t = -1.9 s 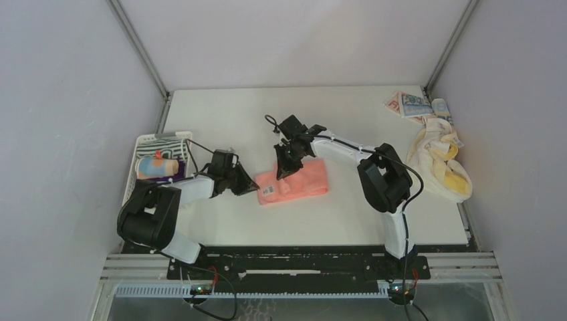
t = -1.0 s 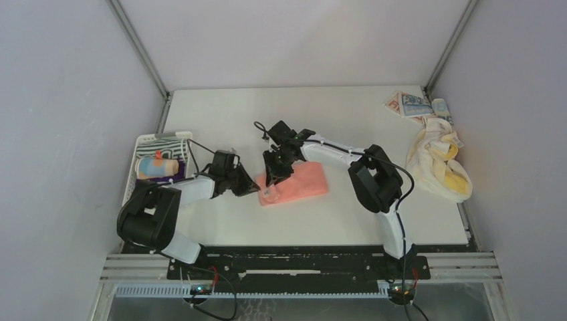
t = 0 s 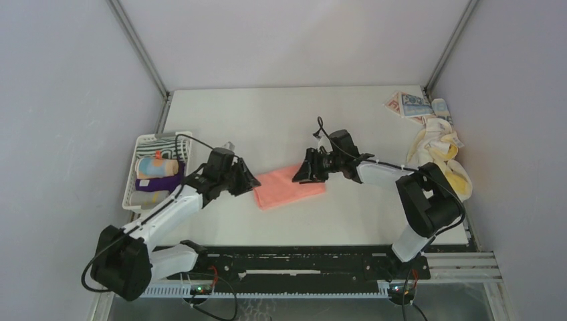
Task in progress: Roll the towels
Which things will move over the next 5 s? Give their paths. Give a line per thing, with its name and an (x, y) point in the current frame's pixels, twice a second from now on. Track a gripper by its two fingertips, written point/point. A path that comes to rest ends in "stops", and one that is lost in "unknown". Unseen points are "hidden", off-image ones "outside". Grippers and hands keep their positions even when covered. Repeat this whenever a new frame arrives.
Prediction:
folded pink towel: (290, 186) (290, 185) (289, 186) (288, 186) (287, 187) (284, 190) (281, 195) (280, 196) (282, 196) stops
robot's left gripper: (252, 187)/(259, 184) (274, 198)/(277, 196) (262, 192)/(266, 188) (260, 181)/(264, 178) (258, 181)/(262, 177) (256, 188)/(263, 184) (254, 191)/(258, 189) (237, 165)/(248, 163) (254, 186)/(260, 185) (265, 168)/(269, 167) (259, 151)/(270, 151)
robot's right gripper: (292, 180)/(298, 182) (304, 181)/(307, 185) (306, 171)/(309, 174) (300, 157)/(302, 161) (306, 157)/(308, 161) (305, 166)/(309, 168) (302, 196)/(307, 197) (291, 212)/(297, 211) (299, 197)/(304, 197) (299, 206)/(303, 206) (291, 205)/(296, 205)

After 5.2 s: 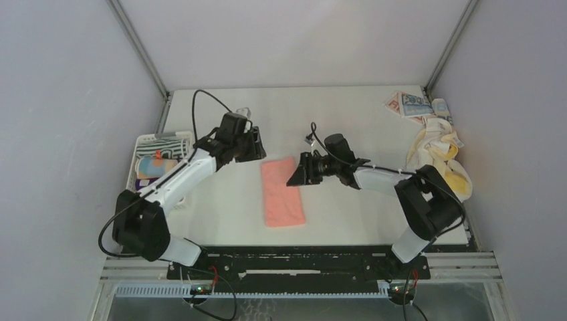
folded pink towel: (283, 192) (282, 185) (282, 179) (282, 178) (282, 178) (282, 178) (282, 178) (281, 180) (282, 184) stops
robot's left gripper: (254, 156)/(265, 154) (270, 179)/(278, 177) (271, 160)/(282, 159) (247, 183)/(264, 178) (236, 205)/(252, 193) (240, 204)/(255, 192) (246, 205)/(259, 191) (252, 204)/(262, 190) (259, 203)/(262, 198) stops
robot's right gripper: (288, 184)/(292, 184) (285, 166)/(289, 168) (294, 159)/(300, 161) (279, 193)/(286, 185) (279, 215)/(284, 201) (280, 213)/(282, 202) (280, 207)/(280, 206) (280, 209)/(280, 209) (282, 212)/(282, 212) (280, 215)/(284, 207) (277, 220)/(281, 206)

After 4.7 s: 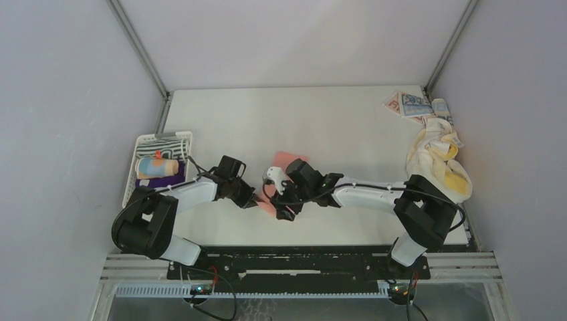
folded pink towel: (283, 183) (286, 184) (288, 184) (289, 179) (291, 180) (291, 181) stops
robot's left gripper: (262, 203)/(262, 202) (261, 203)/(261, 203) (261, 202)/(265, 196) (249, 199)/(257, 186) (261, 205)/(266, 194) (265, 203)/(271, 192) (268, 199)/(274, 188) (269, 199)/(274, 189) (264, 198)/(270, 187) (272, 198)/(275, 192) (274, 199)/(276, 194)
robot's right gripper: (277, 217)/(282, 206) (279, 220)/(282, 208) (279, 210)/(280, 209) (283, 205)/(283, 204) stops

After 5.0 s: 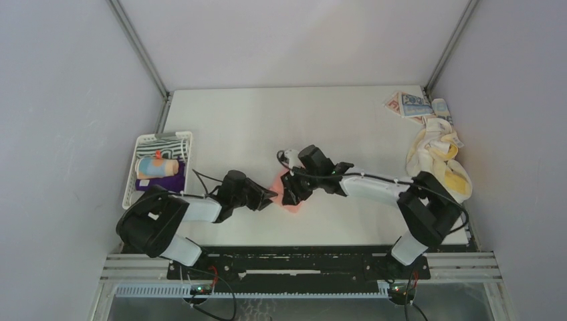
robot's left gripper: (274, 199)/(276, 194) (273, 200)/(276, 195) (275, 200)/(279, 194) (273, 199)/(278, 192) (270, 198)/(275, 191) (258, 197)/(267, 184) (268, 202)/(277, 189) (276, 198)/(285, 187) (282, 196)/(285, 191) stops
robot's right gripper: (283, 203)/(289, 198) (282, 215)/(287, 204) (285, 213)/(289, 203) (286, 207)/(288, 202) (287, 204)/(288, 202) (290, 202)/(290, 202) (297, 199)/(297, 200) (297, 199)/(297, 200) (297, 199)/(297, 200) (293, 201)/(300, 198) (293, 216)/(308, 195)

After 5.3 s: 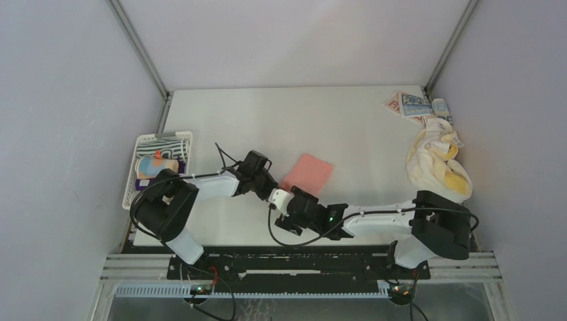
robot's left gripper: (281, 196)/(284, 193) (281, 196)/(284, 193) (275, 196)/(278, 192) (263, 197)/(270, 189) (257, 191)/(268, 177) (268, 197)/(278, 185) (273, 194)/(283, 183) (279, 191)/(286, 181) (282, 190)/(289, 180) stops
robot's right gripper: (290, 220)/(299, 200) (294, 213)/(298, 203) (293, 209)/(293, 209) (290, 202)/(290, 202) (294, 201)/(294, 201) (297, 199)/(297, 199) (297, 196)/(297, 196) (297, 195)/(299, 196) (290, 198)/(301, 189) (289, 204)/(297, 191) (294, 202)/(301, 190)

